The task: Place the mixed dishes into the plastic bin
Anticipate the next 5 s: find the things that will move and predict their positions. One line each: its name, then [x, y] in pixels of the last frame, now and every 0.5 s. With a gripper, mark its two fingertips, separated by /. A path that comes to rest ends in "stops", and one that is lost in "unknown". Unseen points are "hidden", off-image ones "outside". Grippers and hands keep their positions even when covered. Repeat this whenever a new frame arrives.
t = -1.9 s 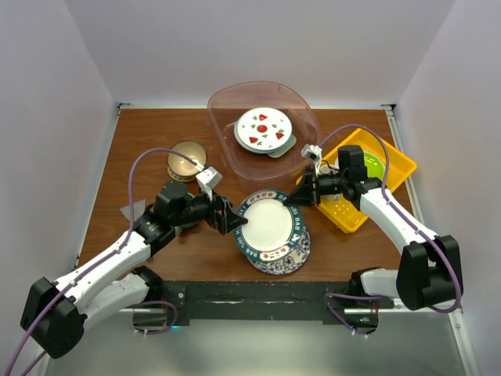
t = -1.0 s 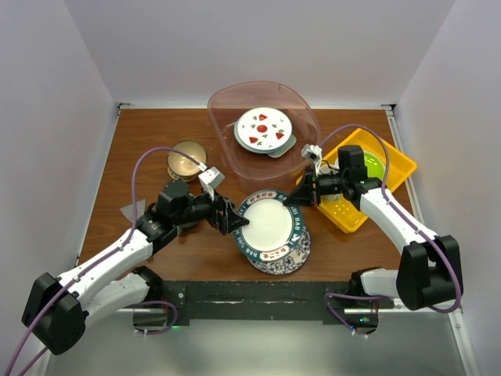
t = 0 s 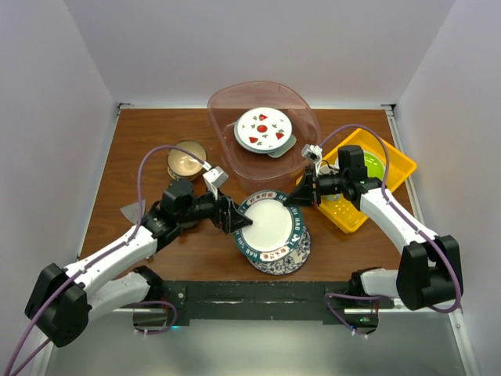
white plate with green lettered rim: [268, 226] [265, 221] [263, 216] [262, 201] [258, 165] [258, 119] [259, 115] [260, 123] [263, 128] stops
robot's left gripper: [239, 207]/[251, 221] [246, 214]/[246, 214] [243, 213]/[244, 214] [240, 200]/[240, 201] [239, 177]/[242, 177] [174, 138]/[203, 140] [185, 184]/[211, 193] [185, 183]/[211, 193] [195, 186]/[218, 199] [209, 190]/[228, 207] [215, 199]/[232, 213]
robot's right gripper: [283, 203]/[283, 202] [283, 200]/[283, 200] [289, 199]/[292, 180] [285, 197]/[294, 184] [281, 167]/[281, 167] [278, 110]/[279, 110] [277, 118]/[278, 118] [277, 120]/[283, 123] [280, 127]/[294, 130] [274, 133]/[293, 123] [292, 186]/[306, 160]

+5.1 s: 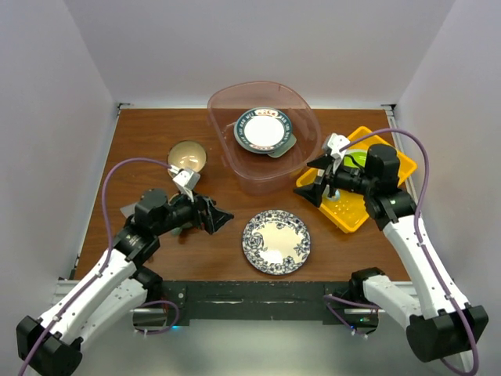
cream plate with dark floral rim: [276, 242] [276, 242] [276, 242] [276, 242] [276, 242] [276, 242] [277, 242] [279, 243] [278, 244] [270, 245] [263, 245]
robot's left gripper: [216, 203]/[233, 215] [231, 227]/[252, 239] [229, 225]/[253, 235] [229, 224]/[253, 234] [229, 225]/[252, 234] [235, 226]/[253, 232] [244, 233]/[254, 236] [250, 233]/[253, 234] [249, 232]/[251, 233] [242, 230]/[243, 230] [236, 229]/[237, 229]

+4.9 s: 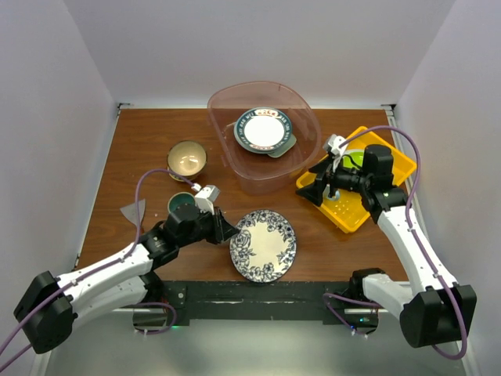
cream plate with dark floral rim: [263, 246] [261, 243] [259, 237] [258, 234] [259, 229] [260, 225] [261, 221] [263, 215] [264, 212] [264, 210] [264, 201]
robot's left gripper: [237, 229]/[238, 229] [234, 227]/[236, 228] [232, 223]/[233, 223] [230, 220]/[232, 221] [231, 215]/[232, 216] [232, 213]/[233, 213] [233, 208]/[234, 209] [234, 202]/[235, 202] [234, 199]/[236, 199] [235, 196]/[236, 197] [233, 190]/[234, 190]
robot's right gripper: [296, 191]/[309, 170] [294, 195]/[305, 176] [292, 195]/[301, 178] [291, 193]/[299, 180] [290, 192]/[298, 182] [289, 192]/[298, 184] [287, 194]/[295, 186] [286, 194]/[294, 187] [285, 193]/[293, 187] [286, 190]/[296, 185] [282, 196]/[290, 190]

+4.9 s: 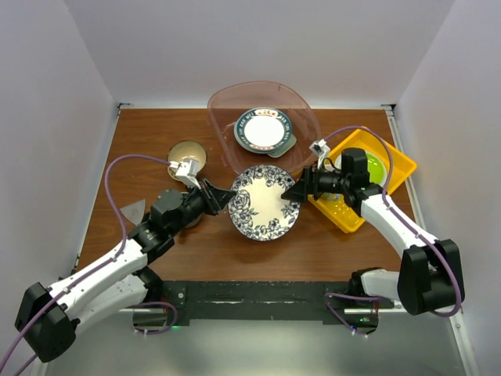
cream plate with dark floral rim: [264, 202] [264, 197] [264, 195] [265, 193] [263, 173] [262, 150] [260, 131] [259, 126] [259, 123] stops
robot's left gripper: [233, 190]/[234, 191] [230, 184]/[231, 184] [230, 183]/[232, 183] [214, 177]/[231, 180] [180, 177]/[206, 181] [170, 187]/[198, 192] stops
robot's right gripper: [282, 195]/[291, 190] [282, 197]/[283, 197] [283, 197]/[284, 197] [286, 194]/[287, 194] [287, 179]/[288, 179] [285, 153]/[286, 153] [282, 135]/[282, 135] [279, 128]/[279, 128] [278, 129]/[279, 129] [277, 132]/[278, 133] [275, 129]/[275, 129]

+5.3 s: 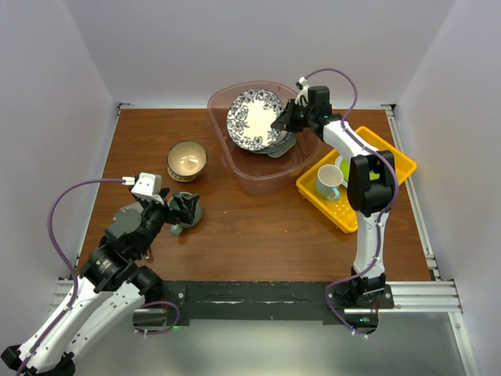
cream plate with dark floral rim: [256, 119] [264, 115] [266, 113] [269, 114] [268, 119] [269, 122] [266, 125] stops
robot's right gripper: [274, 126]/[275, 126] [280, 123]/[281, 124] [283, 122]/[284, 122] [286, 123]/[287, 124] [284, 120]/[290, 123] [283, 119]/[296, 123] [292, 117]/[310, 119] [295, 120]/[314, 115] [301, 145]/[320, 132] [299, 169]/[315, 150] [298, 185]/[308, 163]

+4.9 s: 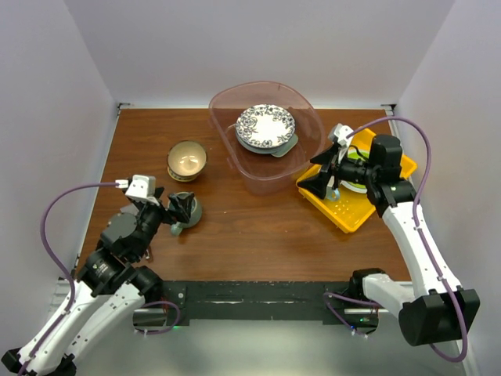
robot's left gripper: [164, 187]/[192, 192] [167, 188]/[195, 189] [177, 186]/[203, 183] [180, 184]/[203, 176] [178, 185]/[200, 174] [175, 188]/[197, 175] [173, 191]/[194, 175] [173, 182]/[191, 167] [176, 180]/[186, 170] [177, 173]/[178, 172] [172, 165]/[173, 164]

